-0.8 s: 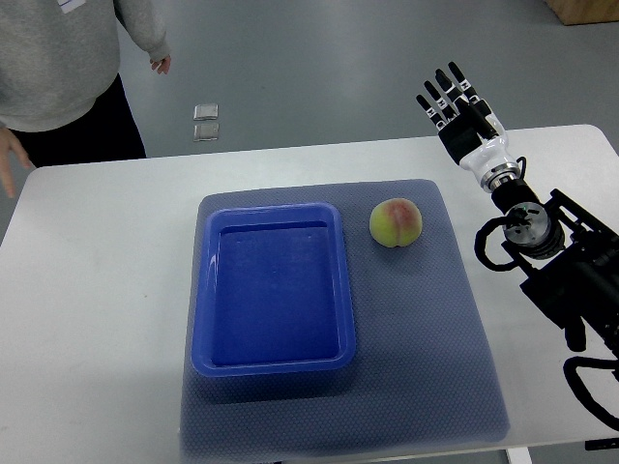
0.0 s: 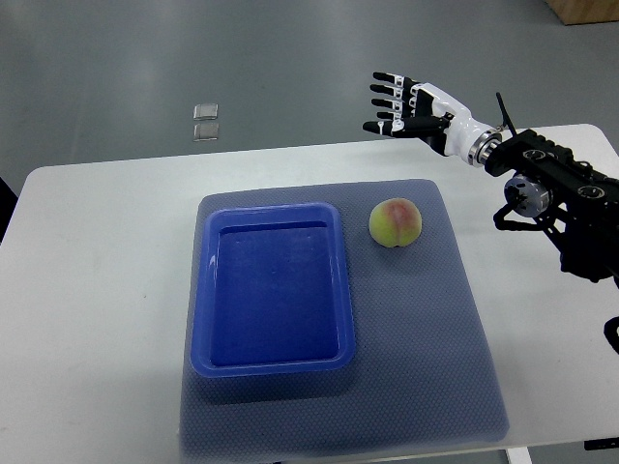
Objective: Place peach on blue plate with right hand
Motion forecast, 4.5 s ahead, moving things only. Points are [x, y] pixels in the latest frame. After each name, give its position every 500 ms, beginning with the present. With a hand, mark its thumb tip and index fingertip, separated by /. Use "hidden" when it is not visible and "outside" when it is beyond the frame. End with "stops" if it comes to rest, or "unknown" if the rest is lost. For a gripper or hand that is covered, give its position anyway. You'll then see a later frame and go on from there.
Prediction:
yellow-red peach: [396, 222] [396, 222] [396, 222] [396, 215] [401, 140] [348, 147] [254, 234] [260, 253] [267, 273] [270, 280]
black and white robot hand: [365, 127]/[374, 75] [378, 180]/[370, 128] [392, 232]/[365, 181] [395, 241]/[367, 200] [401, 169]/[368, 129] [350, 177]/[312, 137] [257, 261]/[223, 226] [270, 227]/[236, 179] [282, 193]/[250, 131] [338, 86]/[336, 20]

